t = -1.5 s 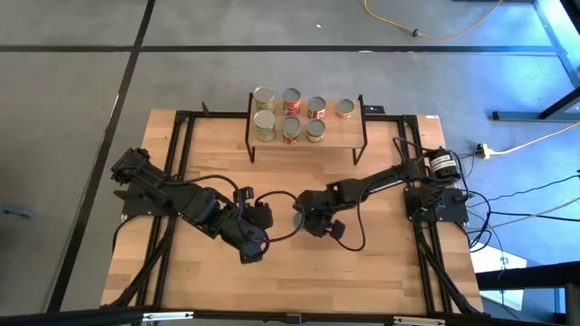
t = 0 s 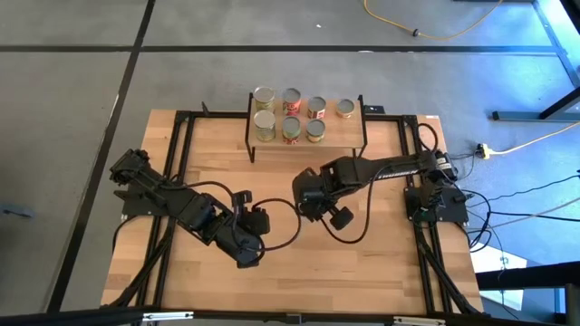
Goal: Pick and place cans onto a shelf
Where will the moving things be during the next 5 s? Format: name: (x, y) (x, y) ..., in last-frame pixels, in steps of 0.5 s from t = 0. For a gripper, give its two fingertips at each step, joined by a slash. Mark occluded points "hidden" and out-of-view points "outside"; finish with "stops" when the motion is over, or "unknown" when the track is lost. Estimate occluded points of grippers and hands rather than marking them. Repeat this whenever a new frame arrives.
short teal can: hidden hidden (332, 139) (337, 136) (342, 134) (345, 133) stops
robot's left gripper: (264, 229)/(264, 232) (268, 219)/(268, 222) (270, 211)/(271, 214) (272, 204)/(273, 207) (273, 201)/(274, 204) (273, 200)/(274, 203) (273, 202)/(274, 205) (273, 202)/(274, 205) (272, 202)/(273, 205) (251, 184)/(251, 184) (207, 165)/(207, 165)
robot's right gripper: (314, 206)/(314, 206) (331, 175)/(331, 175) (334, 147)/(334, 147) (341, 142)/(341, 141) (343, 141)/(343, 140) (348, 140)/(348, 139) (349, 141)/(348, 139) (352, 137)/(352, 134) (355, 139)/(354, 139) (361, 145)/(361, 145) (365, 147)/(365, 147)

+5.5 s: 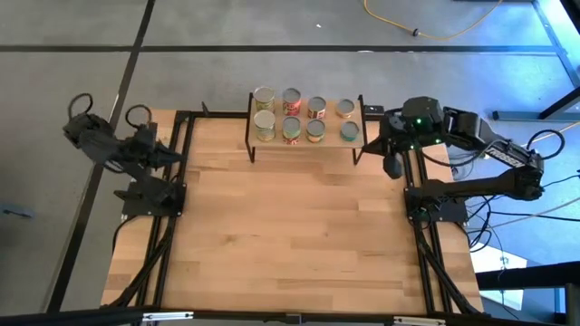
robot's left gripper: (186, 160)/(186, 160) (177, 152)/(177, 152) (185, 162)/(185, 162) (197, 179)/(197, 179) (208, 192)/(208, 192) (214, 207)/(214, 207) (212, 220)/(212, 220) (210, 223)/(210, 223) (210, 223)/(210, 223) (211, 225)/(211, 225) (214, 225)/(214, 225)
robot's right gripper: (362, 149)/(362, 149) (369, 157)/(369, 157) (371, 159)/(371, 159) (361, 168)/(361, 168) (370, 171)/(370, 171) (376, 172)/(376, 172) (375, 172)/(375, 172) (384, 174)/(384, 174) (370, 177)/(370, 177) (365, 180)/(365, 180) (365, 176)/(365, 176)

